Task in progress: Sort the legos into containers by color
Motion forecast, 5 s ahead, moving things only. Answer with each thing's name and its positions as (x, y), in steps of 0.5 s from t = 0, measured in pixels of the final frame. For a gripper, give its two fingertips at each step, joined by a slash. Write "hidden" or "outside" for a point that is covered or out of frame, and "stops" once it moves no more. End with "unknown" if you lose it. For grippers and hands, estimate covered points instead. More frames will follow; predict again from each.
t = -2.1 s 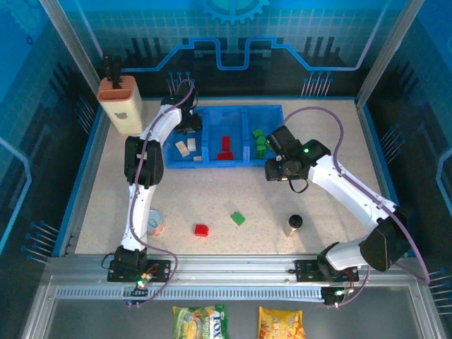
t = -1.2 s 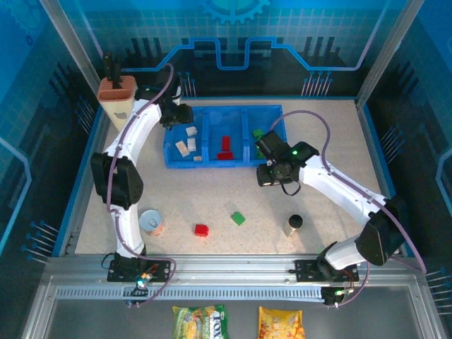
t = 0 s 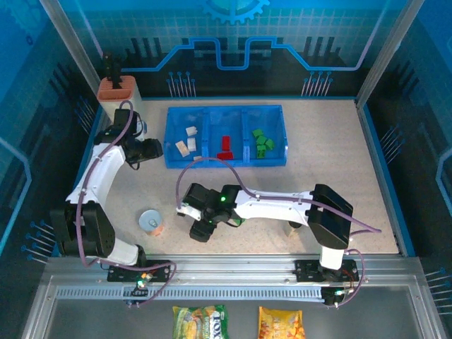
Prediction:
robot's right gripper: (194, 231)/(202, 213) (195, 237)/(202, 220) (198, 233)/(201, 225) (197, 230)/(200, 222) (198, 202)/(205, 197) (214, 159)/(222, 158) (221, 144)/(229, 144) (228, 141)/(235, 140) (229, 141)/(238, 140) (229, 139)/(240, 138) (225, 145)/(238, 143)

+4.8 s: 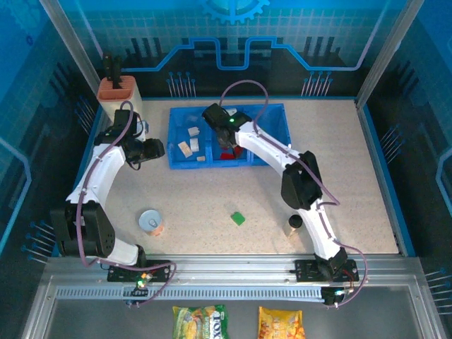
robot's right gripper: (228, 137)/(240, 136) (224, 170)/(236, 166) (223, 205)/(234, 197) (232, 219)/(243, 210) (233, 223)/(243, 215) (234, 222)/(242, 216) (235, 221)/(241, 216) (238, 212)/(244, 209) (247, 193)/(254, 192) (260, 160)/(267, 160) (261, 136)/(267, 136)

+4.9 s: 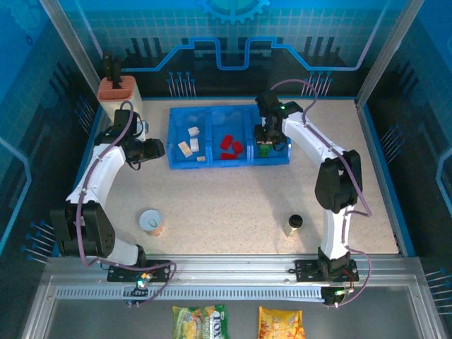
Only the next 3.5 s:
robot's left gripper: (145, 153)/(158, 150) (145, 153)/(158, 150) (145, 153)/(158, 150) (144, 153)/(158, 150) (137, 150)/(159, 144) (124, 167)/(149, 159) (136, 159)/(160, 157) (146, 154)/(170, 155)
robot's right gripper: (262, 139)/(268, 140) (262, 127)/(269, 127) (265, 126)/(274, 127) (266, 120)/(277, 121) (281, 122)/(303, 124) (315, 157)/(341, 163) (303, 154)/(327, 157) (294, 155)/(318, 154)

